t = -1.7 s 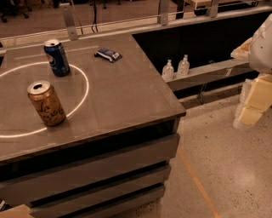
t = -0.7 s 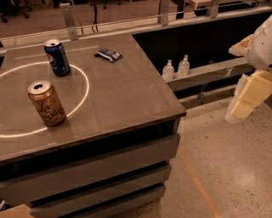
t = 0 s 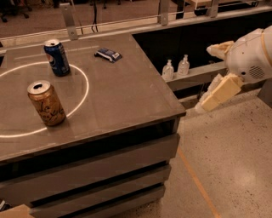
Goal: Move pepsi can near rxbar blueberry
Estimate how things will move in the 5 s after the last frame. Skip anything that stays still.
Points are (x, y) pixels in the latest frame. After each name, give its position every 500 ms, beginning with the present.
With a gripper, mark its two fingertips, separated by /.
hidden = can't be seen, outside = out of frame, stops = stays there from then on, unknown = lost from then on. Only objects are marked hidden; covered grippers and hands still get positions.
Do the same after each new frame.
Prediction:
robot gripper with yellow fingers: (198, 109)/(208, 49) (188, 106)/(198, 48) (160, 103)/(178, 48) (122, 99)/(152, 48) (82, 91)/(122, 46) (80, 94)/(120, 50) (79, 97)/(118, 55) (75, 97)/(115, 56) (69, 95)/(110, 57) (64, 90)/(104, 55) (54, 87)/(94, 55)

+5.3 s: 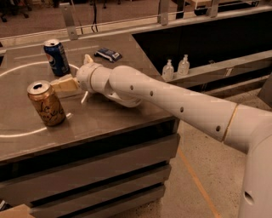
blue Pepsi can: (57, 58) (57, 58) (57, 58) (57, 58) (55, 58) (53, 58) (54, 56) (56, 57) (61, 62) (69, 60) (78, 54)
robot gripper with yellow fingers: (48, 86)/(87, 56) (40, 82)/(80, 54) (36, 80)/(78, 52) (35, 78)/(78, 52) (39, 72)/(69, 54) (44, 66)/(62, 56) (45, 64)/(62, 54) (47, 65)/(65, 55) (51, 70)/(71, 60) (59, 69)/(78, 59) (69, 63)/(89, 54)

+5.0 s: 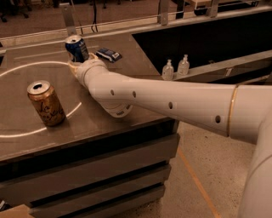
blue Pepsi can: (78, 54) (81, 54) (79, 56) (79, 55) (82, 52) (84, 52) (84, 53) stops
robot gripper with yellow fingers: (69, 63)/(89, 54) (71, 62)/(91, 53) (69, 65)/(89, 56) (70, 63)/(90, 54) (72, 59)/(92, 52) (74, 58)/(94, 52) (75, 59)/(94, 53) (73, 61)/(96, 55) (68, 64)/(101, 55) (62, 70)/(105, 57) (57, 76)/(108, 59)

